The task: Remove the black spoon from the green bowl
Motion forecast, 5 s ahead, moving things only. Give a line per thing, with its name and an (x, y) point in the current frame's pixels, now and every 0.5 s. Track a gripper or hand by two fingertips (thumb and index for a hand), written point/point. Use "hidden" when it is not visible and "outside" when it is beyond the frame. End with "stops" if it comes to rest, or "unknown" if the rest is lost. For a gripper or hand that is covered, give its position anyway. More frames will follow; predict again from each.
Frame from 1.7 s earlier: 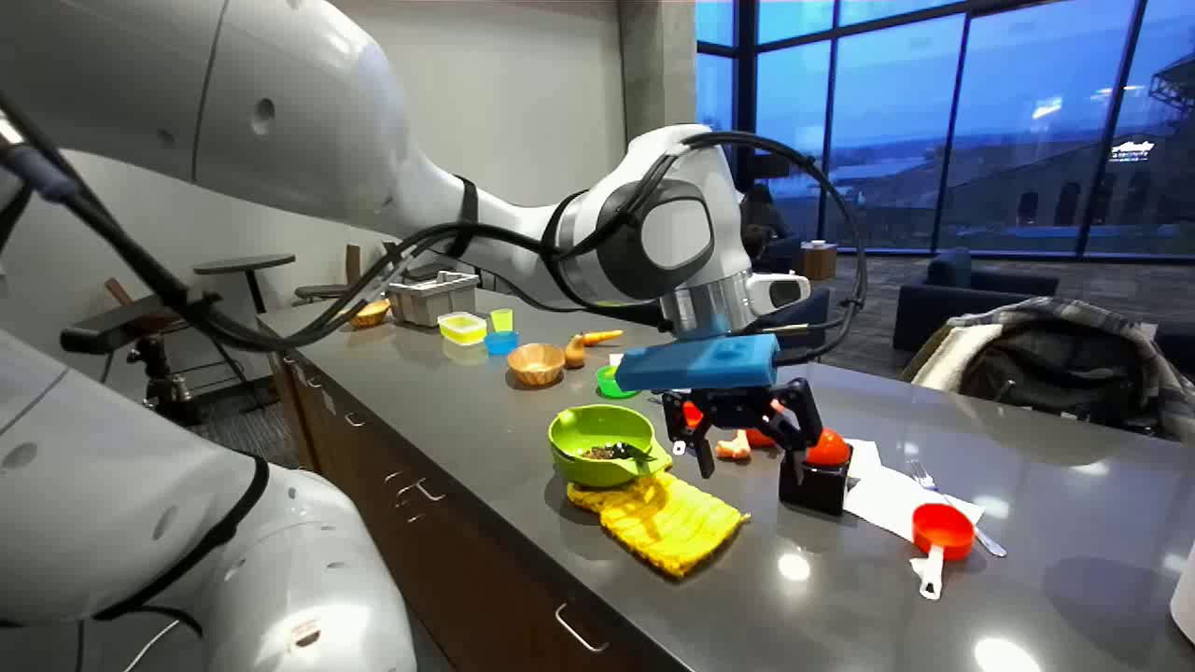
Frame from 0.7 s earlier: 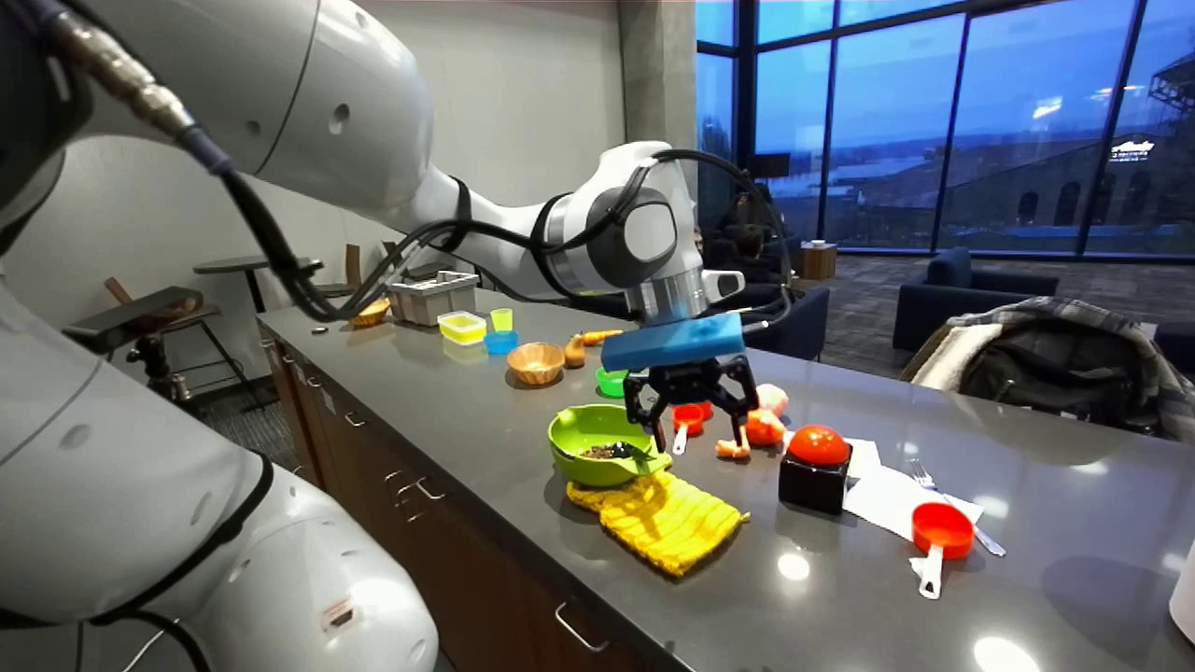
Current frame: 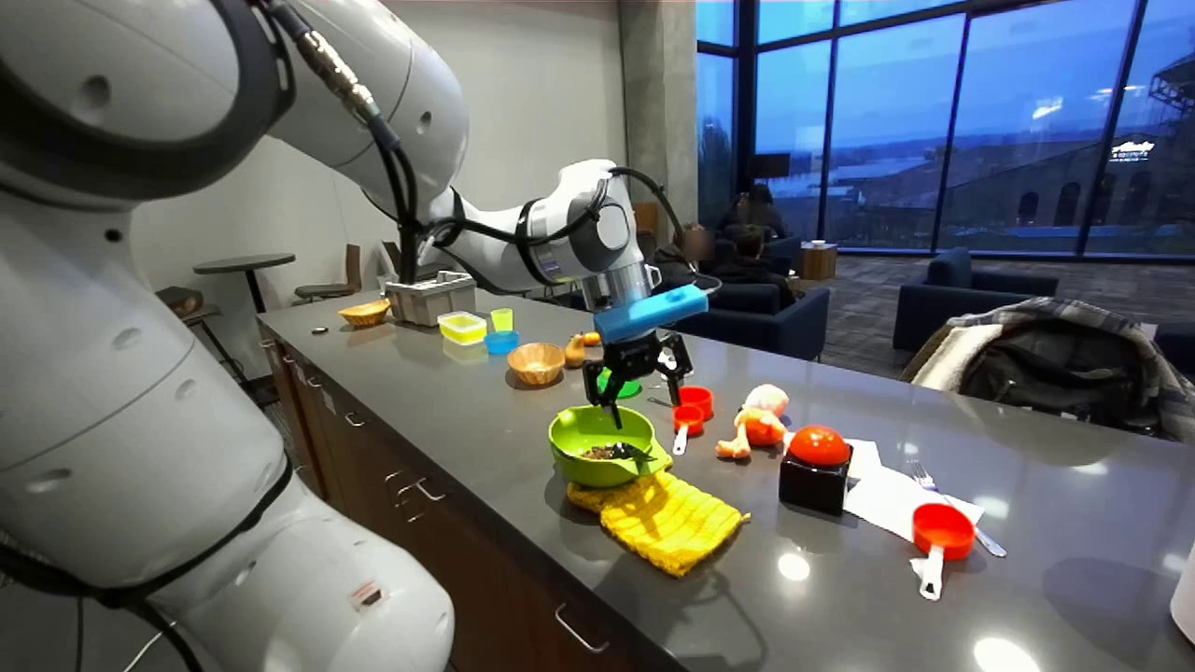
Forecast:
human hand on the right: outside outside outside outside outside outside outside (43, 566)/(53, 578) (75, 531)/(90, 538) (91, 523)/(103, 531) (80, 518)/(91, 526)
human hand on the left: outside outside outside outside outside outside outside outside (34, 422)/(37, 455) outside (6, 431)/(4, 459)
gripper: (677, 406)/(622, 426) (672, 408)/(621, 429) (671, 413)/(619, 434) (664, 430)/(613, 447) (662, 415)/(618, 430) (661, 439)/(613, 445) (667, 420)/(618, 424) (667, 421)/(618, 425) (664, 422)/(615, 426) (640, 433)/(591, 433) (650, 438)/(598, 440)

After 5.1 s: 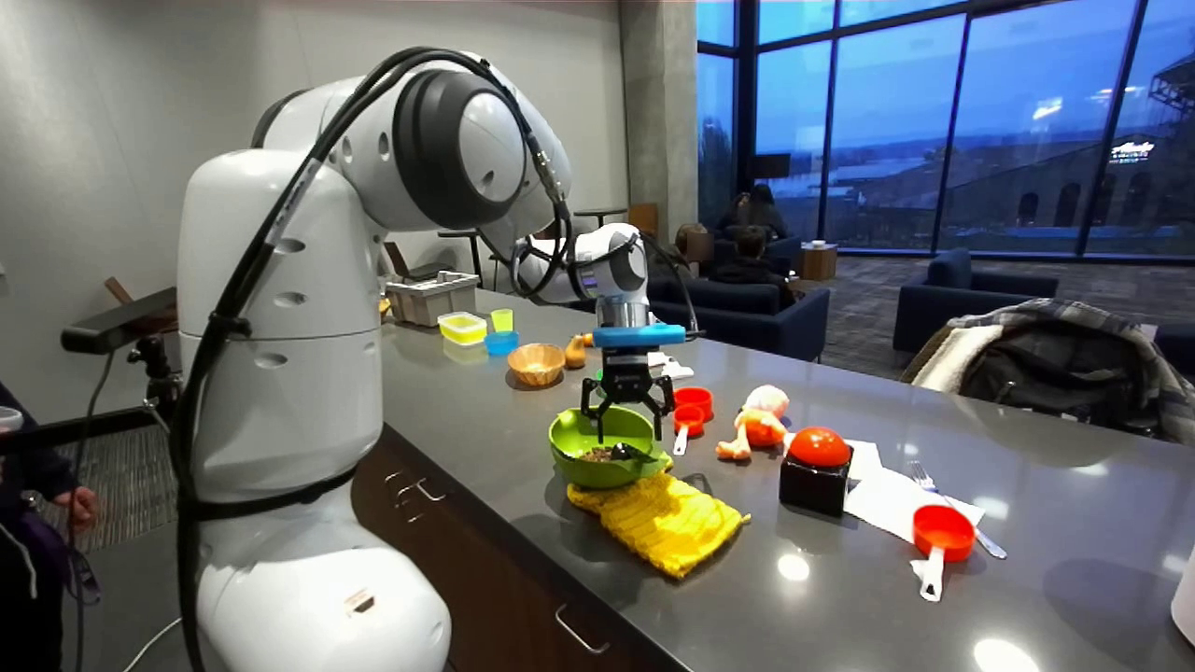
black spoon: (629, 452) (629, 452) (629, 452) (629, 449) (628, 445) (626, 441) (621, 423) (623, 422) (633, 442) hidden hidden
human hand on the left: (6, 431)/(4, 459) (13, 476)/(8, 497) outside outside outside outside outside outside outside outside outside
gripper: (656, 440)/(604, 442) (683, 451)/(631, 457) (689, 468)/(639, 474) (675, 474)/(655, 477) (657, 466)/(655, 466) (630, 445)/(628, 445) (610, 419)/(608, 419) (628, 426)/(626, 425) (639, 465)/(637, 464) (640, 494)/(639, 493) (645, 483)/(644, 482)

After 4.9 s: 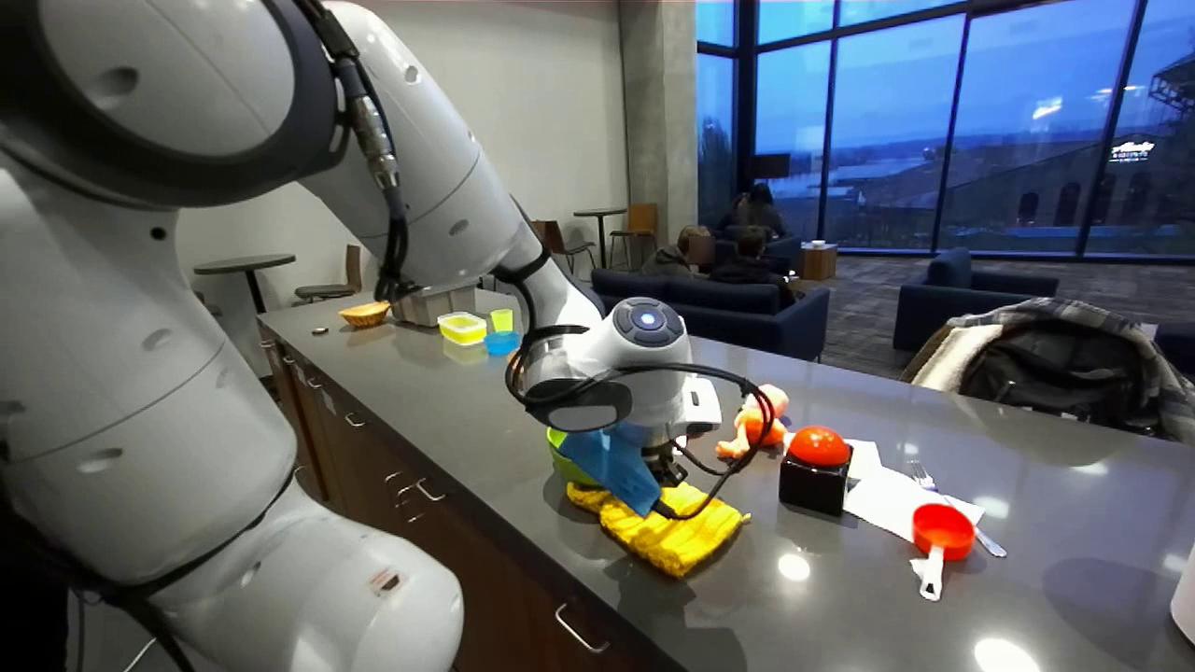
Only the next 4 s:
gripper: (645, 482)/(644, 481) (641, 499)/(639, 498) (610, 537)/(608, 536) (610, 537)/(595, 523) (611, 530)/(576, 505) (612, 532)/(567, 512) (645, 527)/(594, 516) (633, 419)/(584, 420) (652, 372)/(604, 372)

